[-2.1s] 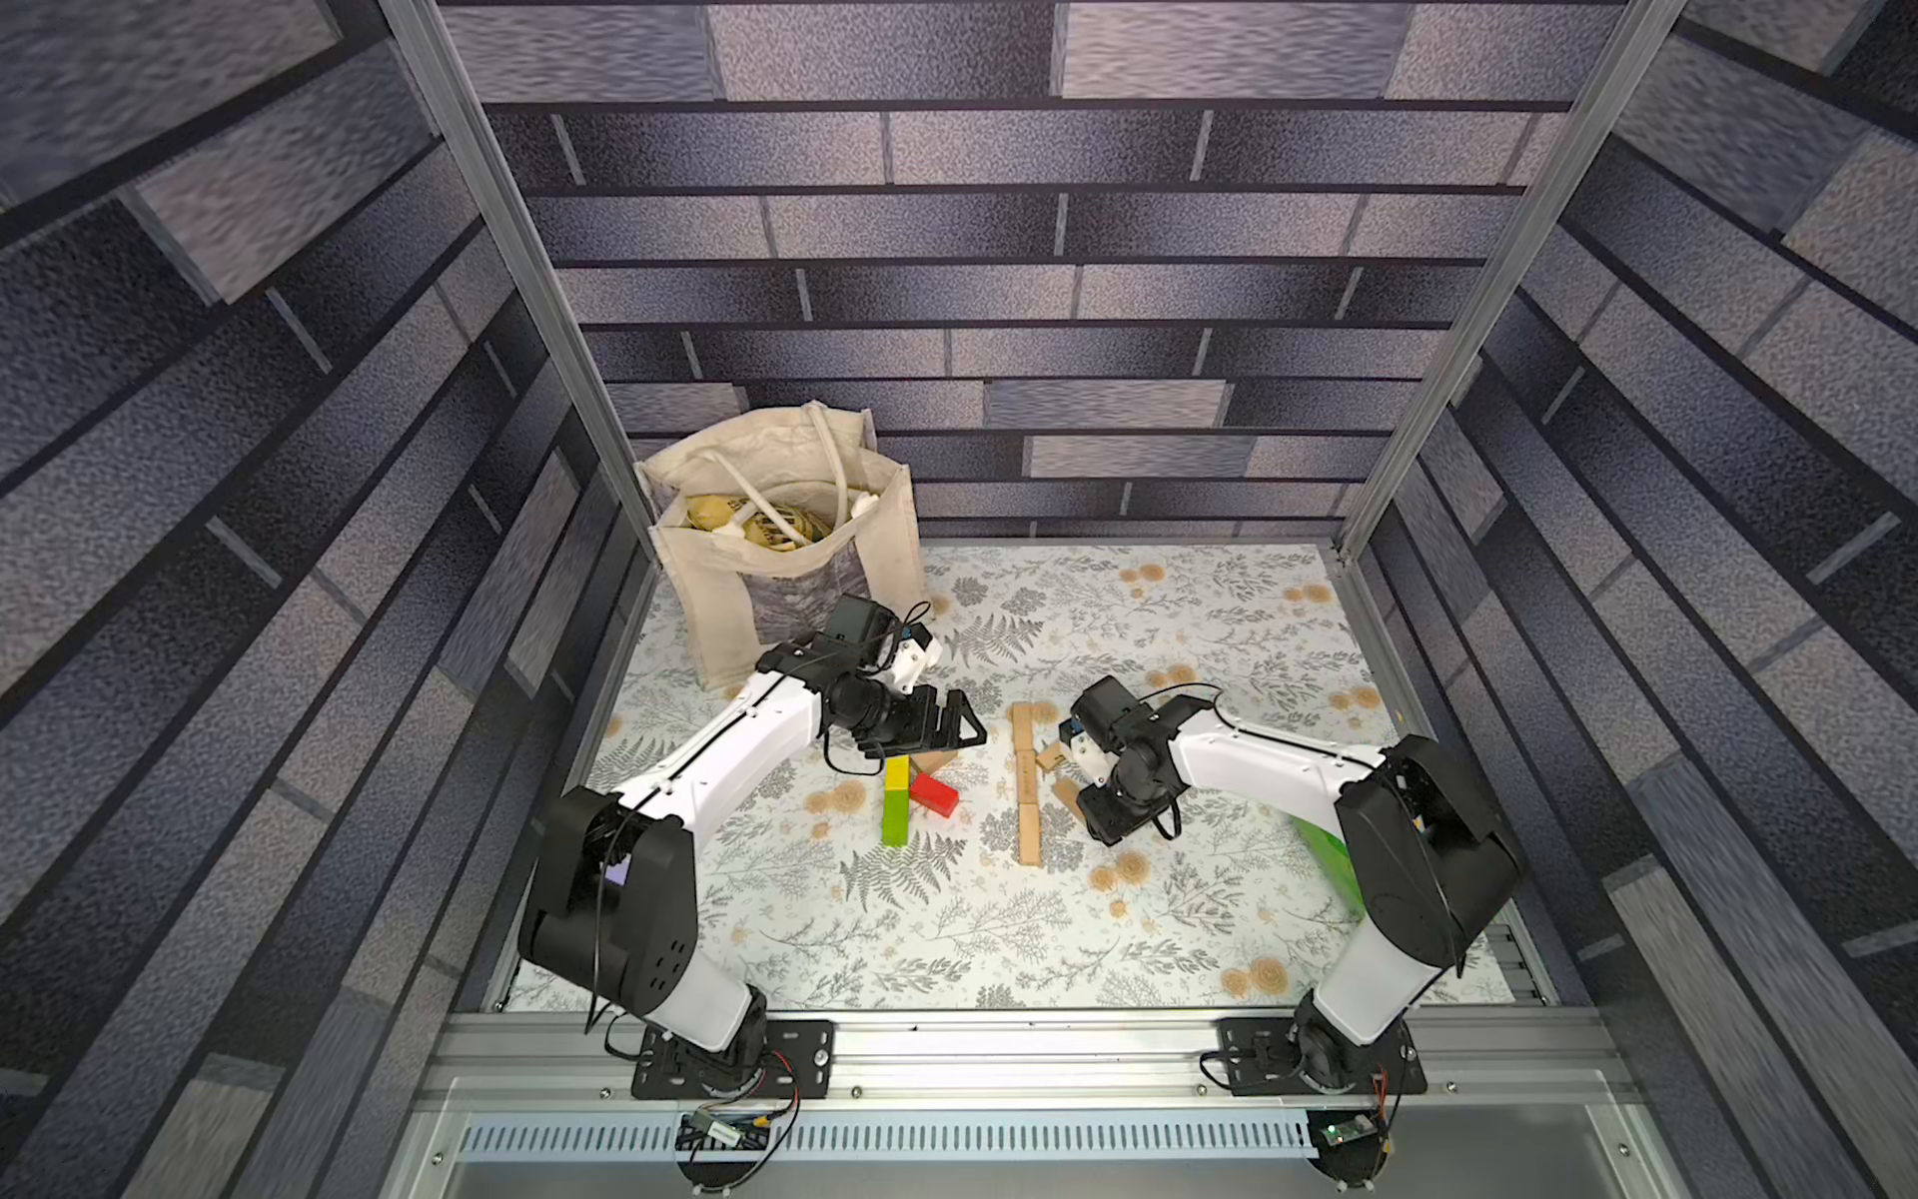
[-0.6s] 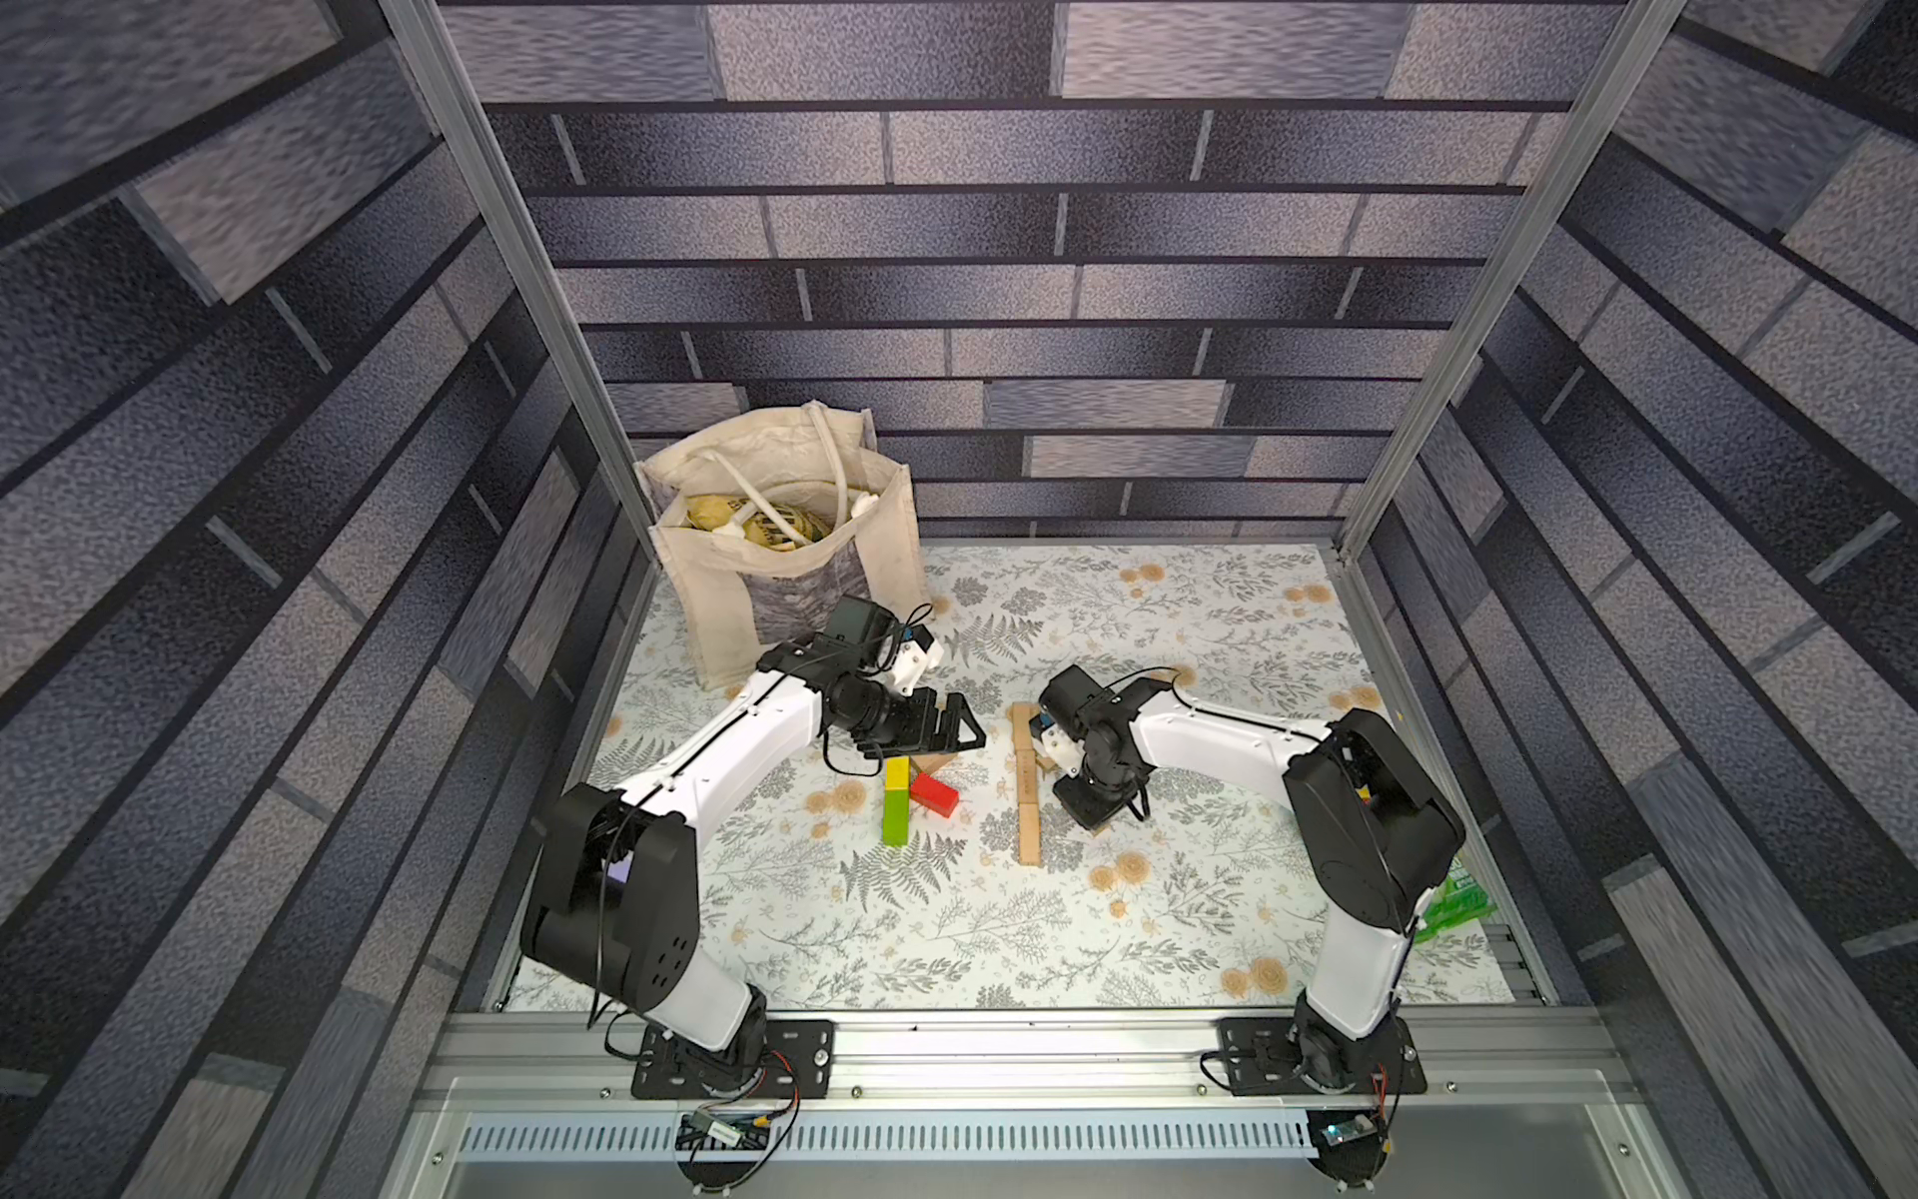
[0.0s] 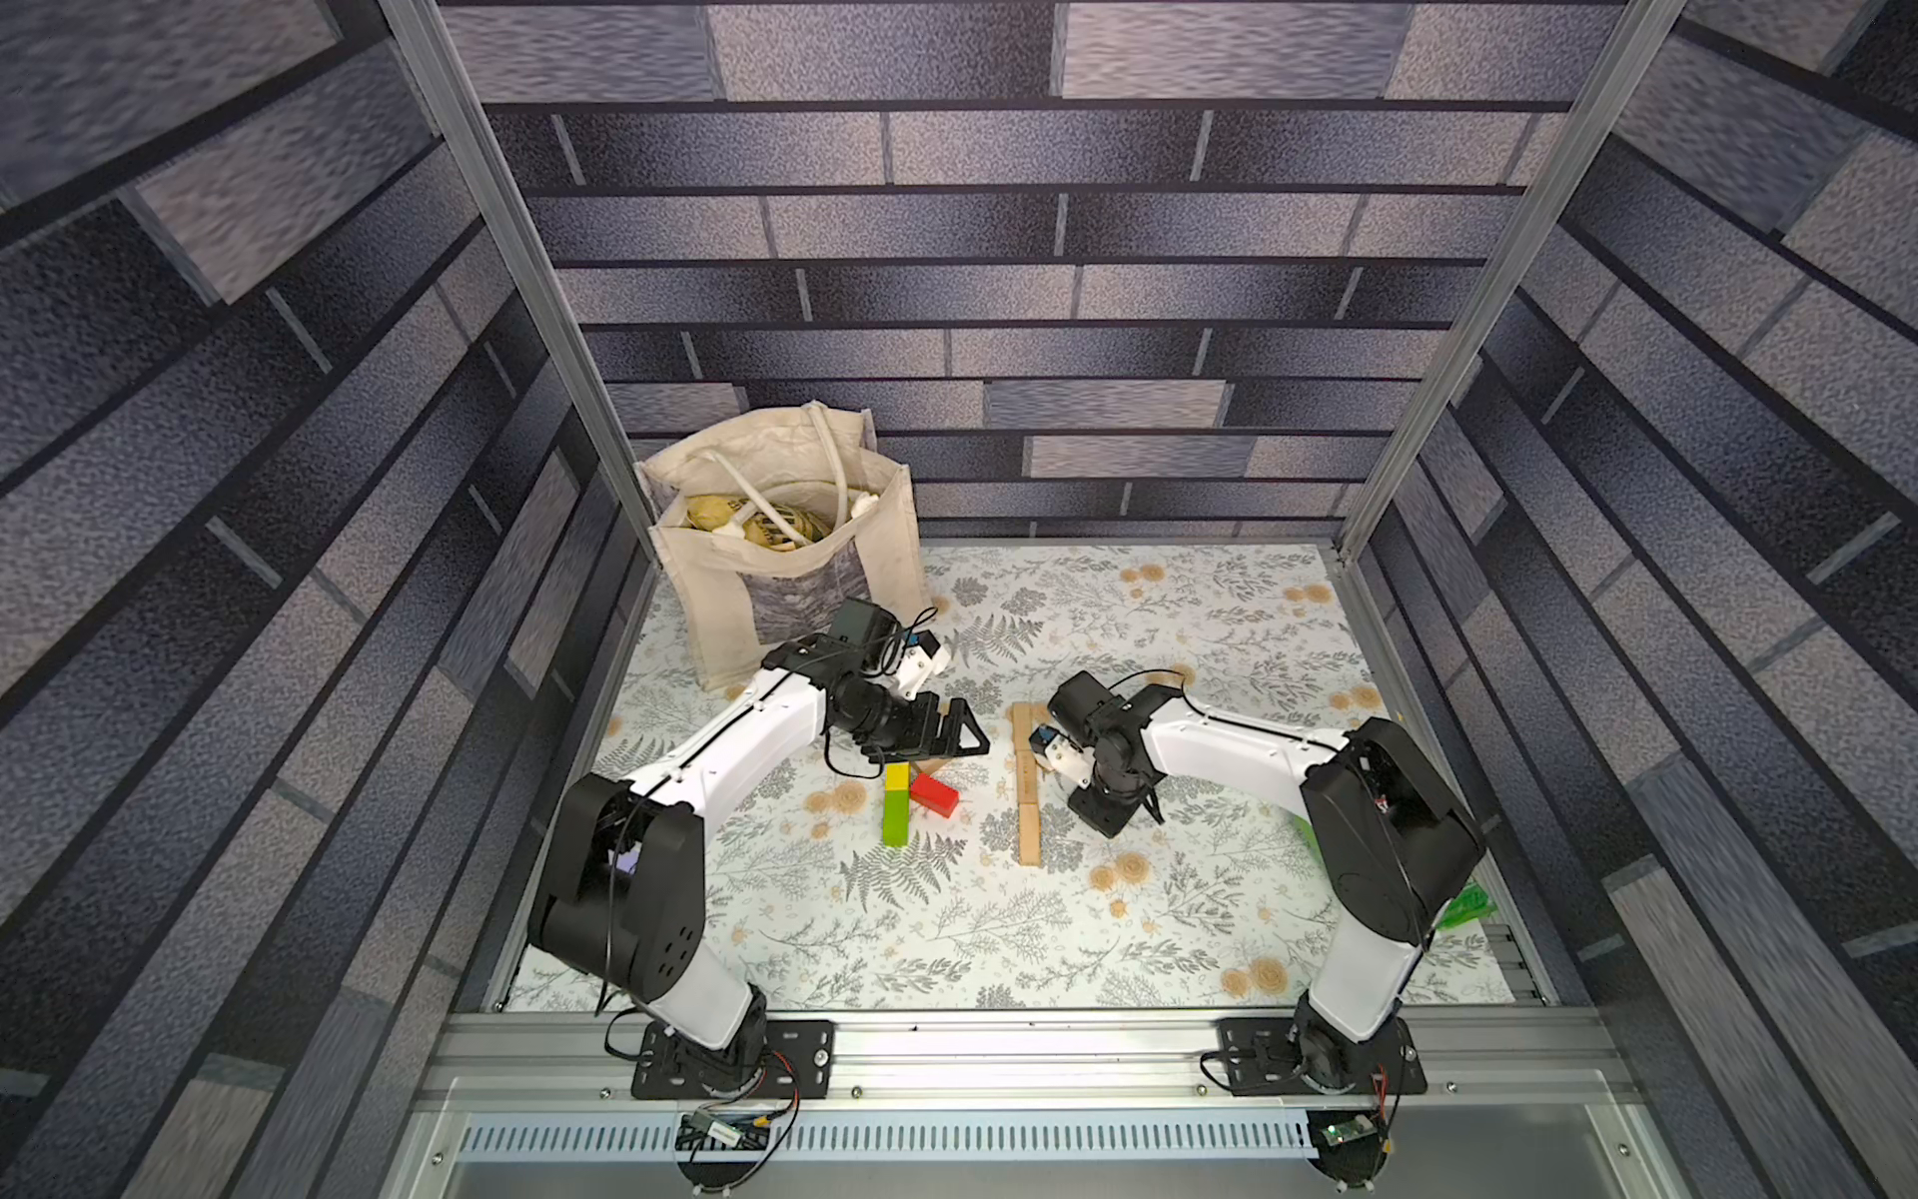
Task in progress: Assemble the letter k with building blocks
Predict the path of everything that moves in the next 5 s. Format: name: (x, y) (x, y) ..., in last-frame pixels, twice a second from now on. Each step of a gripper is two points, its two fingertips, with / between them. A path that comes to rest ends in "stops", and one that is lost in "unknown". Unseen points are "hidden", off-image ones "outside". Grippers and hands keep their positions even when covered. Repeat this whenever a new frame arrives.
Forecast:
robot's left gripper: (930, 753)/(985, 747) (925, 751)/(980, 744) (924, 750)/(979, 744) (920, 748)/(976, 741) (920, 748)/(975, 741) (920, 748)/(975, 741) (920, 748)/(975, 741) (920, 748)/(976, 741) (921, 750)/(976, 742) (953, 761)/(994, 761) (993, 773)/(1002, 773)
robot's right gripper: (1095, 824)/(1106, 810) (1080, 820)/(1090, 805) (1073, 816)/(1083, 801) (1071, 814)/(1081, 799) (1067, 812)/(1077, 798) (1065, 810)/(1075, 796) (1065, 809)/(1075, 795) (1064, 808)/(1075, 793) (1061, 807)/(1077, 785) (1053, 779)/(1092, 731) (1090, 808)/(1153, 779)

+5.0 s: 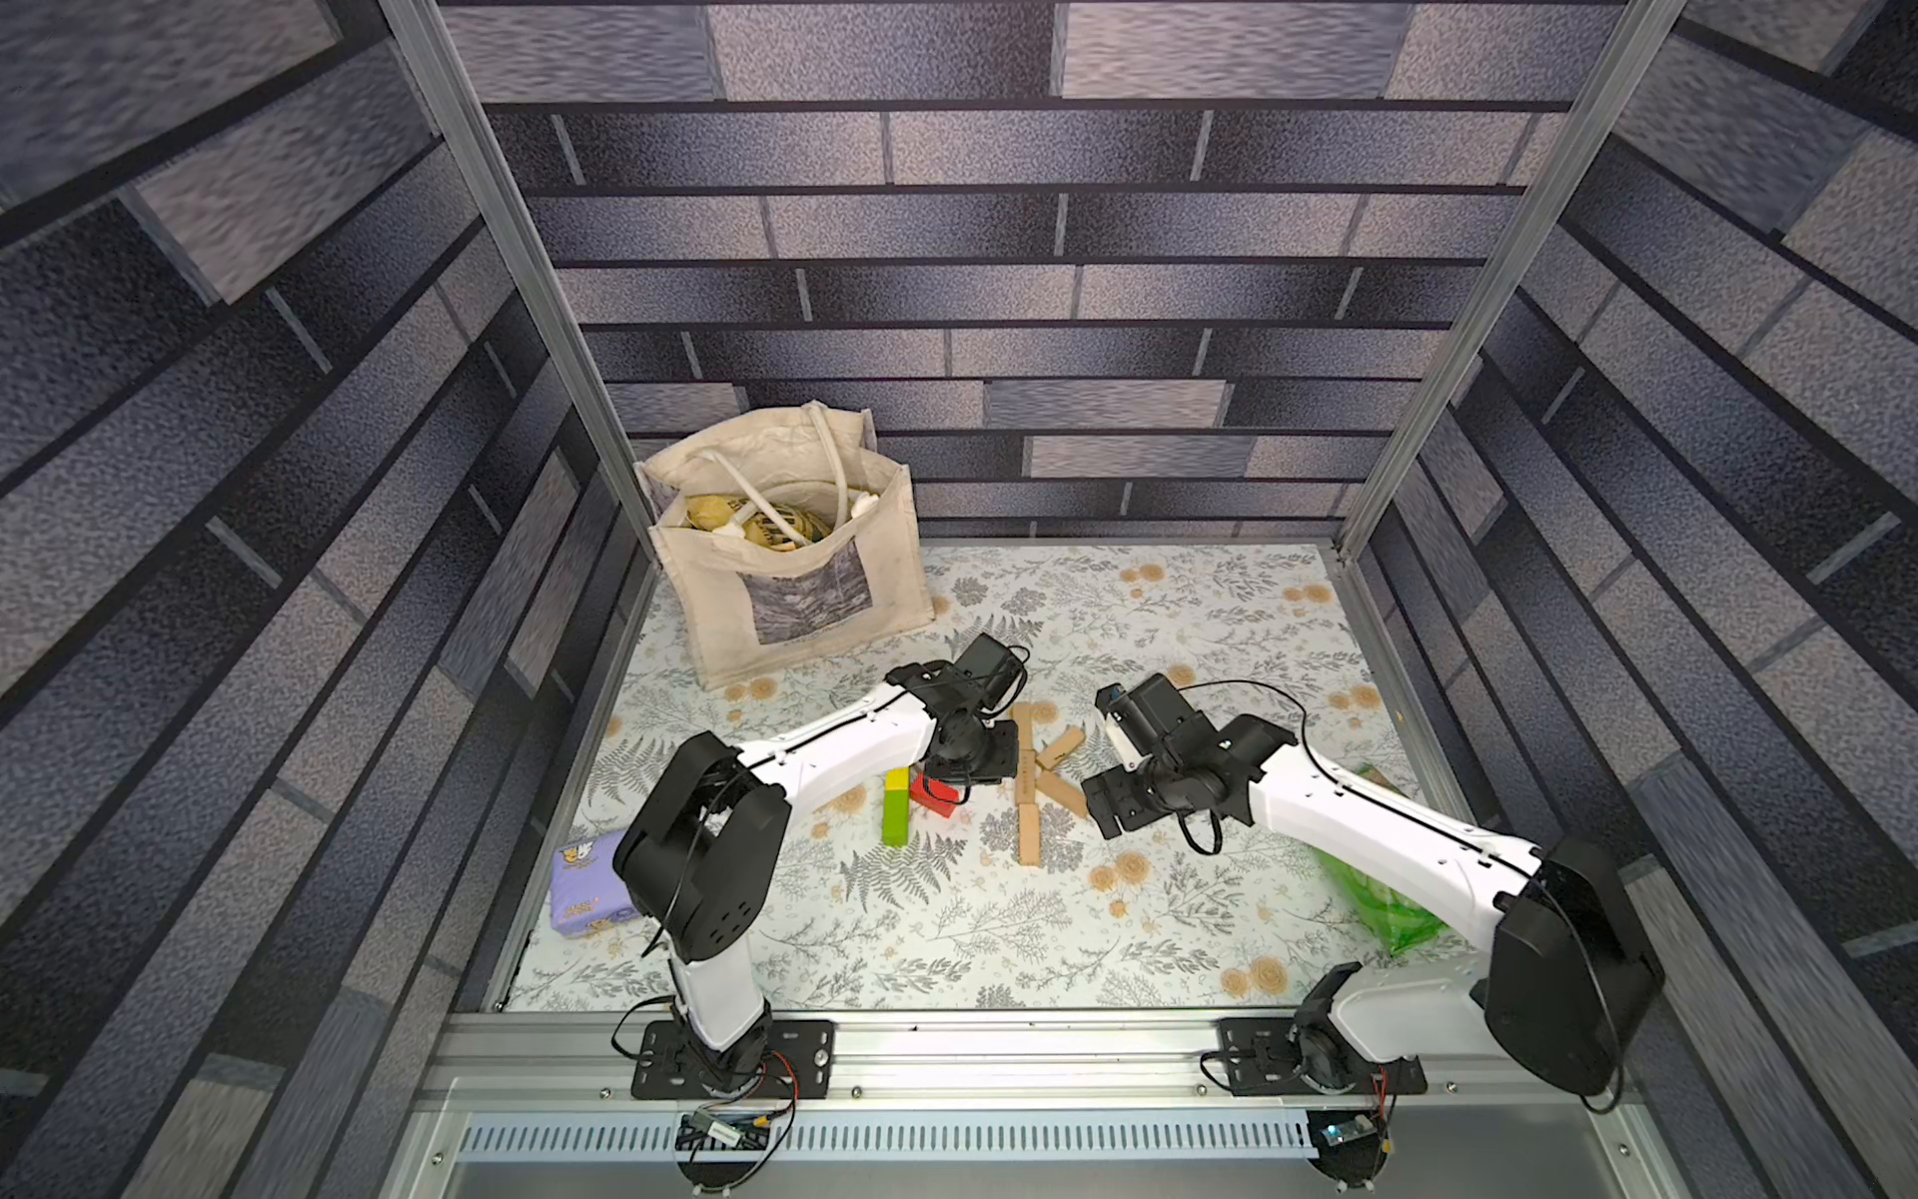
robot's left gripper: (993, 773)/(1002, 773) (1004, 774)/(1008, 774) (1002, 794)/(1009, 794) (1003, 799)/(1013, 798) (1002, 801)/(1013, 801) (1002, 801)/(1015, 801) (1001, 802)/(1015, 801) (999, 803)/(1014, 803) (999, 804)/(1015, 803) (981, 799)/(1012, 800) (911, 655)/(986, 667)
robot's right gripper: (1090, 807)/(1153, 779) (1095, 832)/(1162, 814) (1091, 841)/(1158, 824) (1088, 839)/(1155, 823) (1087, 841)/(1153, 825) (1086, 843)/(1152, 827) (1085, 846)/(1151, 830) (1085, 849)/(1150, 833) (1084, 851)/(1149, 835) (1086, 849)/(1151, 833) (1080, 763)/(1152, 752)

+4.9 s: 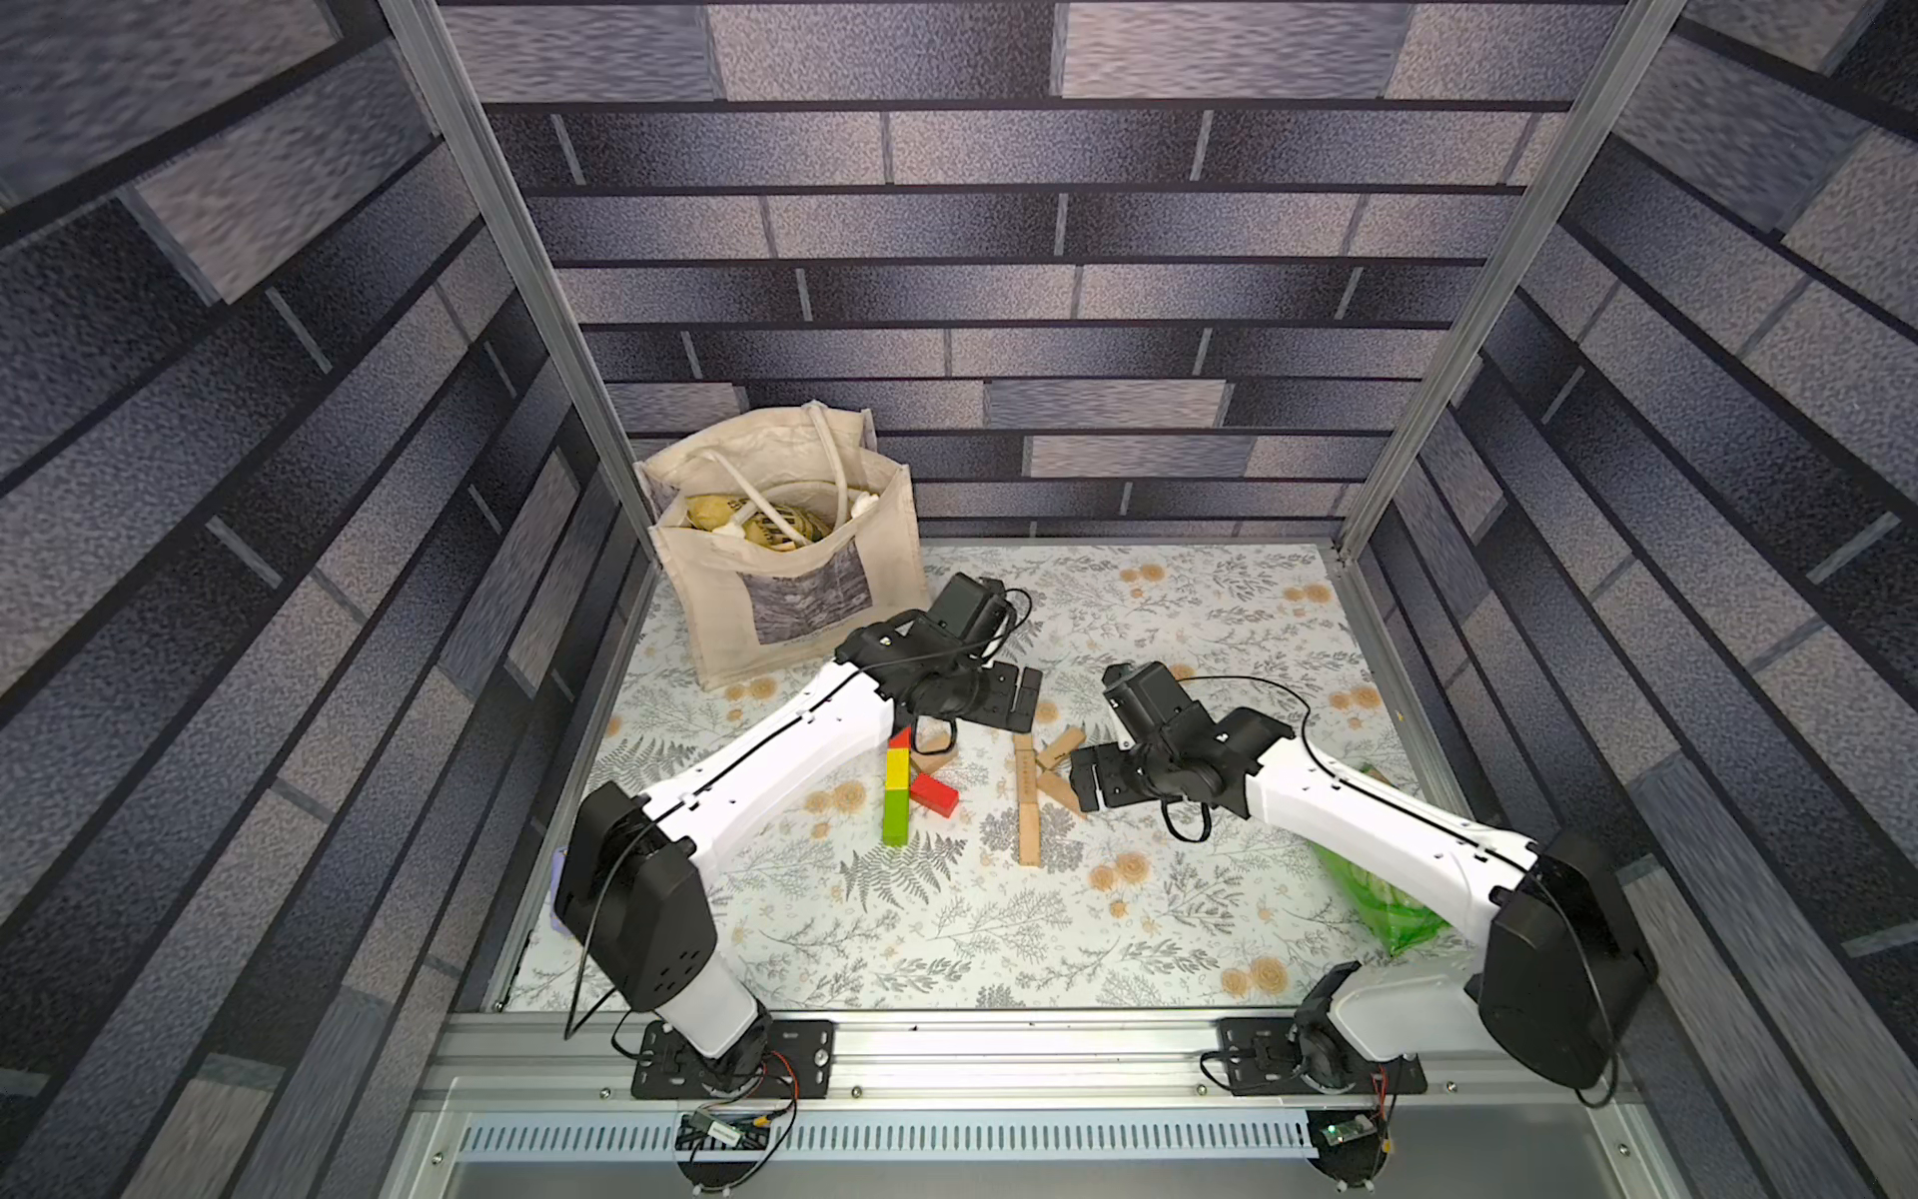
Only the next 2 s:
robot's left gripper: (956, 685)/(1030, 701) (726, 711)/(803, 691) (699, 755)/(772, 734) (724, 722)/(793, 709) (723, 712)/(793, 700)
robot's right gripper: (1074, 780)/(1145, 767) (1176, 725)/(1257, 723) (1212, 724)/(1287, 723) (1227, 700)/(1300, 708) (1225, 700)/(1298, 707)

